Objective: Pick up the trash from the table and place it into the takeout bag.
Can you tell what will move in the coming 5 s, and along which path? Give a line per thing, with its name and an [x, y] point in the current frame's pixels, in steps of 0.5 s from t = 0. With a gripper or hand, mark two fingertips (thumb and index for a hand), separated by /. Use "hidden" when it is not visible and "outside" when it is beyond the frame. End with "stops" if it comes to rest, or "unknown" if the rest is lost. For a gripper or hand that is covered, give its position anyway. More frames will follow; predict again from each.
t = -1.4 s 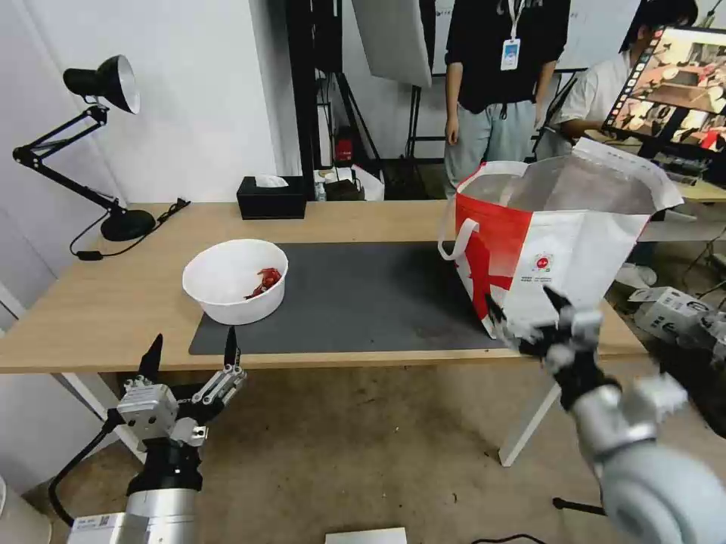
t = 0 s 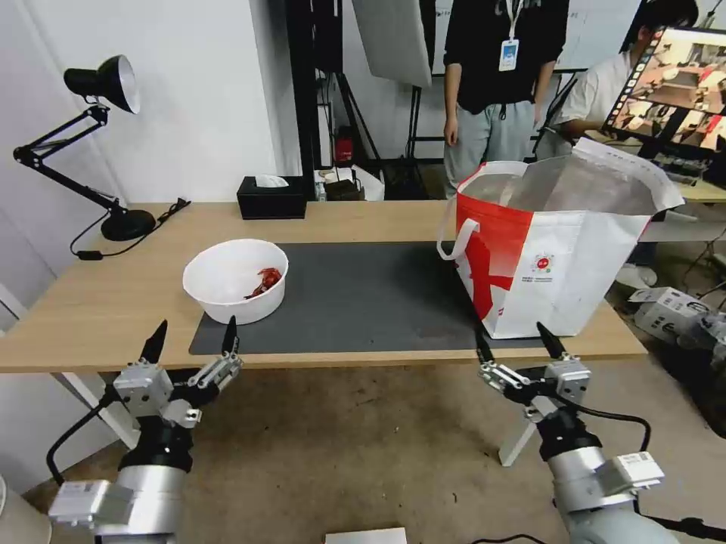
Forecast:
white plastic bowl with red food scraps: [235, 281] [235, 281] [235, 281] [235, 281] [235, 281] [240, 281] [243, 284] [261, 276] [307, 246] [389, 186] [468, 137]
robot's left gripper: [163, 327]/[234, 320] [162, 292]/[222, 286] [164, 259]/[214, 257] [179, 266]/[225, 265] [178, 276]/[219, 276] [192, 273]/[207, 273] [199, 276]/[199, 276] [203, 250]/[204, 250] [241, 223]/[242, 223] [314, 144]/[314, 144] [408, 95]/[409, 95]
robot's right gripper: [542, 326]/[481, 331] [513, 331]/[454, 338] [506, 331]/[448, 338] [509, 329]/[451, 335] [513, 334]/[455, 337] [512, 336]/[454, 338] [512, 335]/[454, 337] [514, 335]/[456, 338] [517, 339]/[460, 340] stops

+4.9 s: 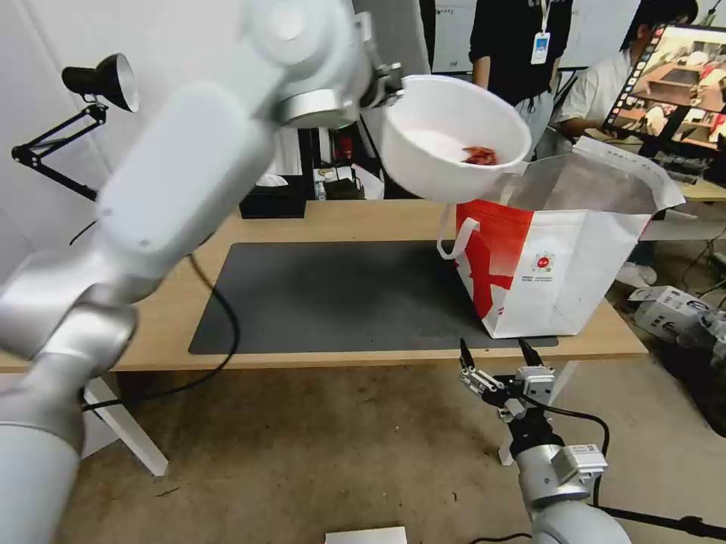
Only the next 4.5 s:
white plastic bowl with red food scraps: [455, 138] [519, 131] [560, 130] [570, 179] [576, 209] hidden hidden hidden hidden hidden
hand on the left: outside outside outside outside outside outside [487, 135]/[480, 142] [478, 139]/[472, 147] [469, 144]/[463, 153] [464, 147]/[458, 156]
robot's left gripper: [389, 101]/[389, 101] [483, 82]/[483, 82] [501, 92]/[501, 92] [511, 140]/[511, 140] [505, 177]/[515, 178] [483, 142]/[528, 143] [329, 155]/[383, 145] [137, 287]/[207, 288] [153, 343]/[225, 342] [154, 341]/[225, 339]
robot's right gripper: [520, 340]/[463, 341] [518, 339]/[462, 338] [516, 334]/[459, 333] [519, 331]/[463, 328] [526, 331]/[470, 327] [528, 329]/[471, 325] [533, 321]/[475, 317] [530, 315]/[472, 313] [579, 319]/[513, 318] [578, 319]/[513, 317]

